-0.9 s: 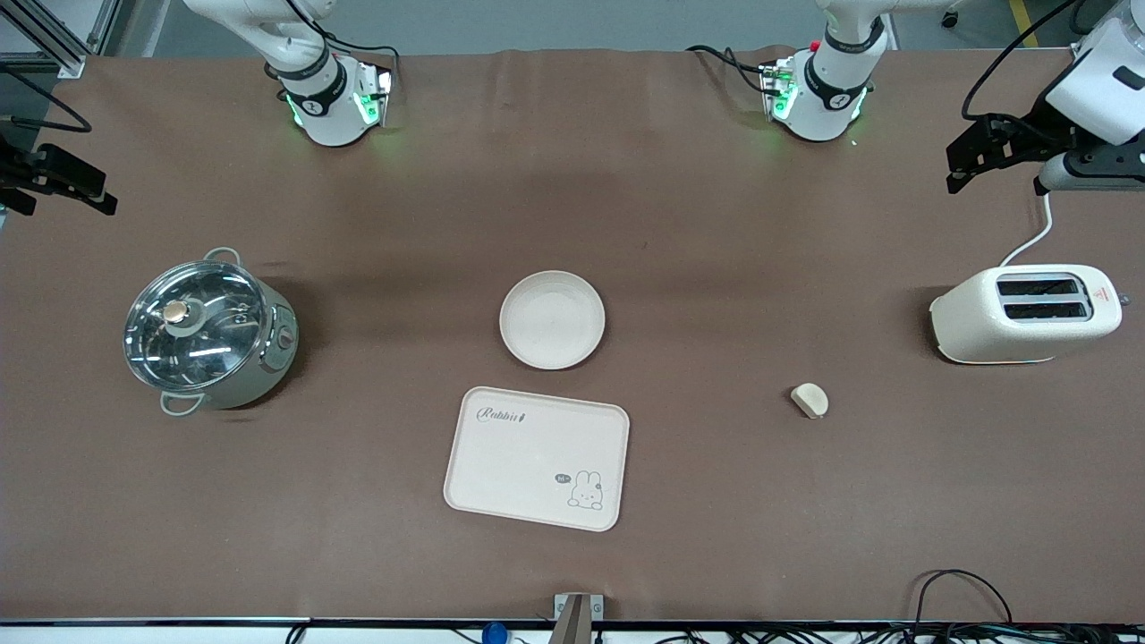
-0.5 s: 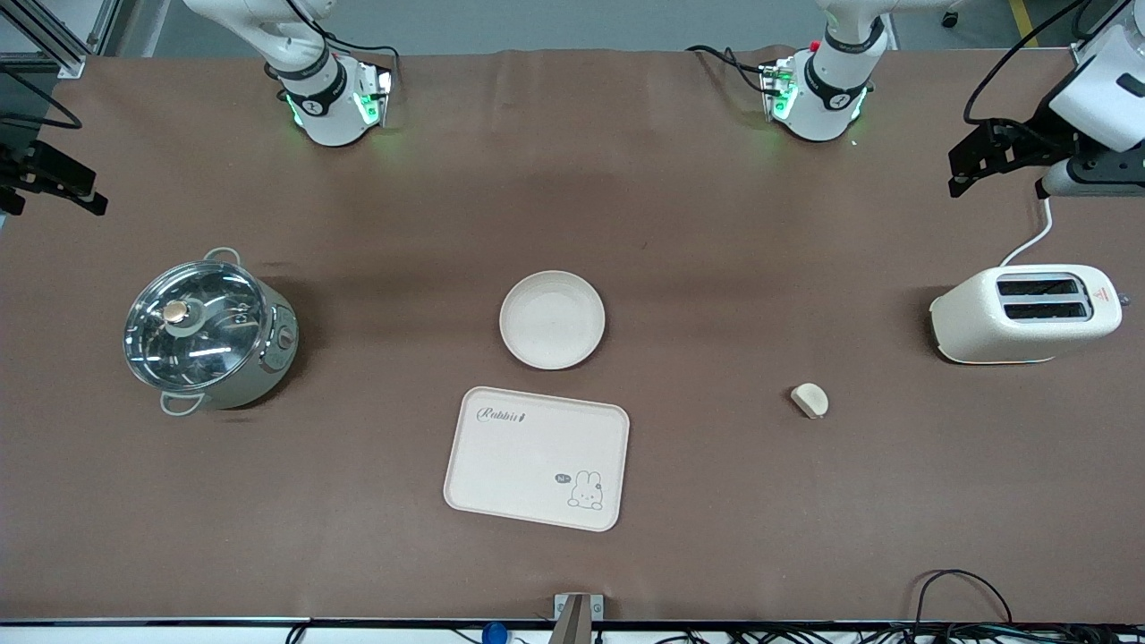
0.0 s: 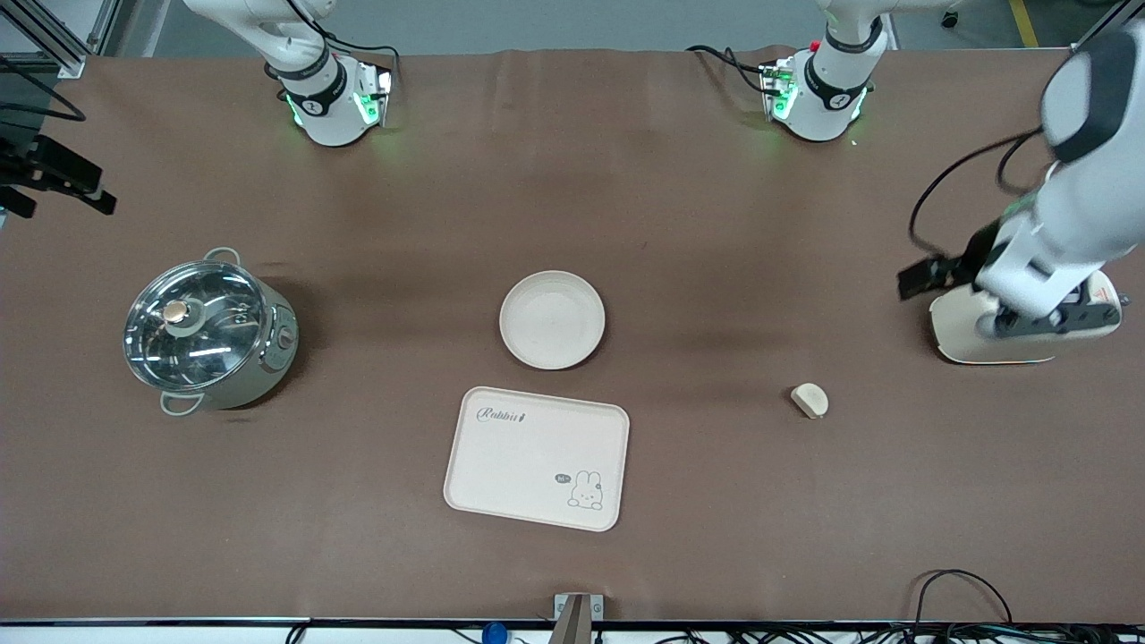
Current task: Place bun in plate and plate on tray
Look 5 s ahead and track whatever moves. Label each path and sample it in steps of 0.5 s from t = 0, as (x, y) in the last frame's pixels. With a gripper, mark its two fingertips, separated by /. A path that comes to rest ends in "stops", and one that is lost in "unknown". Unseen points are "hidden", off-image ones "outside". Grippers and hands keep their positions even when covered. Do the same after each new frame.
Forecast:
small white bun: (810, 399) (810, 399) (807, 399) (787, 396) (663, 364) hidden hidden hidden (579, 346) (547, 409) (531, 442)
round cream plate: (551, 318) (551, 318) (551, 318) (551, 318) (551, 318) (551, 318) (551, 318) (562, 323) (567, 346) (533, 409) (517, 444)
robot's left gripper: (905, 290)/(971, 284) (829, 389)/(872, 365) (801, 418)/(835, 393) (791, 409)/(802, 400) (656, 376)/(668, 367) (575, 335)/(588, 325) (553, 338)/(578, 320) (610, 384)/(651, 352) (810, 368)/(869, 343) (937, 272)/(1016, 262) (968, 214)/(1054, 215)
robot's right gripper: (36, 211)/(111, 208) (156, 292)/(219, 283) (303, 334)/(349, 328) (423, 313)/(463, 309) (476, 309)/(515, 303) (486, 318)/(510, 315) (496, 318)/(505, 317) (502, 317)/(504, 317) (518, 344)/(520, 344) (464, 414)/(466, 414) (463, 441)/(465, 442)

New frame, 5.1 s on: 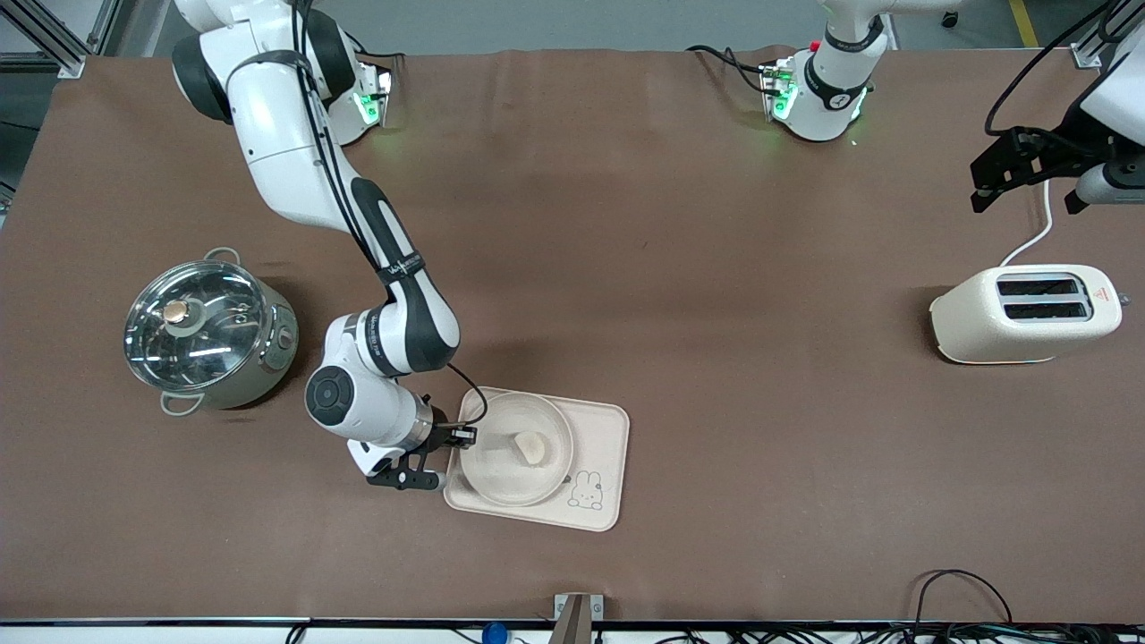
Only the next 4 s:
robot's left gripper: (975, 209)/(1062, 209) (975, 204)/(1060, 205) (974, 204)/(1059, 205) (974, 205)/(1058, 205) (973, 205)/(1058, 205) (961, 213)/(1043, 215) (796, 341)/(861, 341) (800, 362)/(867, 359) (897, 260)/(976, 264)
robot's right gripper: (462, 444)/(464, 444) (472, 450)/(474, 450) (468, 449)/(478, 450) (448, 439)/(489, 442) (368, 440)/(415, 445) (201, 395)/(263, 396) (41, 271)/(115, 277) (13, 210)/(89, 215) (28, 215)/(104, 218)

